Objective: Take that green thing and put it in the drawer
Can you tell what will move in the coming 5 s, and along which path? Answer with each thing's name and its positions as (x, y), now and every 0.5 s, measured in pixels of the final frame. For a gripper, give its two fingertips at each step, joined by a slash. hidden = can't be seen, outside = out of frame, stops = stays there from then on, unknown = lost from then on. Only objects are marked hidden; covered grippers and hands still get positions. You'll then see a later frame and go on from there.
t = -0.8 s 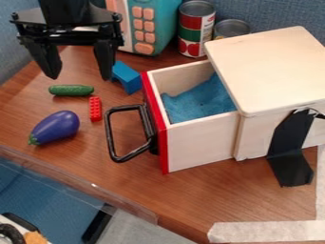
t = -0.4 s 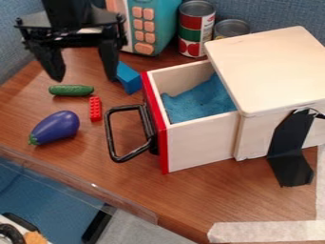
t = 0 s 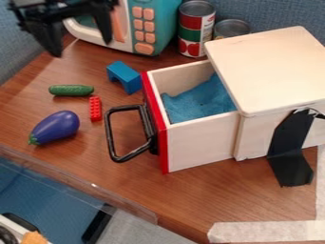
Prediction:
green toy cucumber: (71, 90) (71, 90) (71, 90) (71, 90) (71, 90) (71, 90) (71, 90) (71, 91) (70, 94) (74, 93) (93, 73)
black robot gripper: (57, 56)/(108, 43) (46, 54)/(80, 31) (47, 53)/(67, 28) (59, 58)/(72, 37) (51, 70)/(64, 49) (50, 84)/(62, 64) (52, 95)/(64, 76) (53, 102)/(64, 85) (55, 101)/(61, 91) (59, 97)/(63, 90) (75, 76)/(80, 69)

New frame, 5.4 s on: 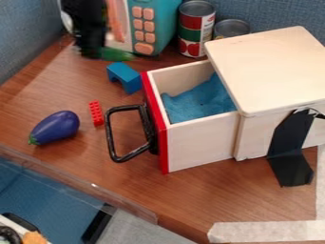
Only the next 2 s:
green toy cucumber: (110, 53) (146, 68) (172, 72) (177, 86) (182, 100)
black robot gripper: (90, 57)/(96, 50) (126, 69)/(134, 60) (151, 72)/(159, 63) (156, 78)/(173, 63) (161, 85)/(187, 64)

